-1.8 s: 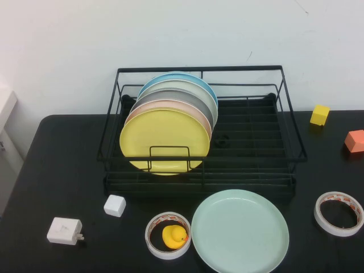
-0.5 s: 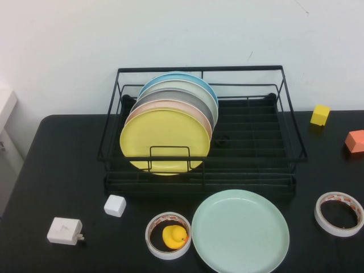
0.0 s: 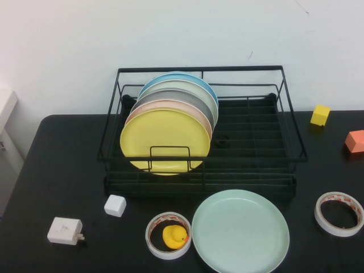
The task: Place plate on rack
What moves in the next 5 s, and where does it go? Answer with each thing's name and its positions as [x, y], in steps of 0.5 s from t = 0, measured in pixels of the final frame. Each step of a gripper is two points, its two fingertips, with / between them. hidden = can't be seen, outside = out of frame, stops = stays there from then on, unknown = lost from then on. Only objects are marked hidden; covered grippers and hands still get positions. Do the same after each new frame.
mint green plate: [241, 232] [241, 232] [241, 232] [241, 232] [241, 232] [241, 232] [240, 232] [239, 233] [238, 235] [210, 239] [176, 243]
robot's left gripper: outside outside outside outside outside [11, 241]/[11, 241] [20, 243]/[20, 243] [20, 243]/[20, 243] [20, 242]/[20, 242] [19, 242]/[19, 242] [75, 269]/[90, 249]
robot's right gripper: outside outside outside outside [342, 240]/[342, 240] [291, 233]/[291, 233] [285, 227]/[300, 225] [272, 235]/[286, 237] [275, 239]/[277, 240] [271, 228]/[271, 228] [227, 214]/[228, 214]

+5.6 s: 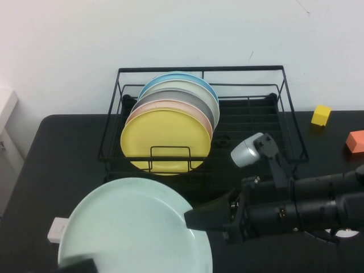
mint green plate: [135, 248] [123, 255] [102, 218] [93, 164] [107, 117] [150, 102] [176, 122] [175, 123] [178, 133] [176, 142] [172, 151]
robot's left gripper: [79, 272]/[91, 265] outside [46, 229]/[51, 231] [1, 161]/[8, 163] [71, 121]/[76, 125] [120, 88]/[122, 93] [152, 96]/[154, 100] [153, 98]/[155, 103] [156, 107]/[158, 112] [157, 116]/[159, 120] [150, 102]/[158, 117]
robot's right gripper: [187, 217]/[188, 217] [182, 218]/[183, 216] [159, 181]/[167, 165] [229, 156]/[229, 155] [346, 241]/[346, 241] outside outside outside outside outside outside

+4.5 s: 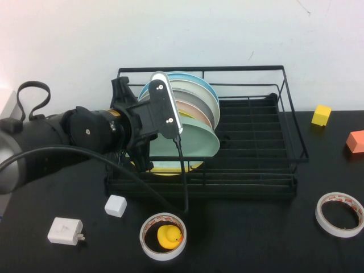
mint green plate: [176, 142] [172, 151] [171, 153] stops
robot's left gripper: [157, 116]/[159, 120] [150, 102]/[158, 117] [133, 65]/[140, 69] [54, 25]/[54, 25] outside outside outside outside outside outside outside

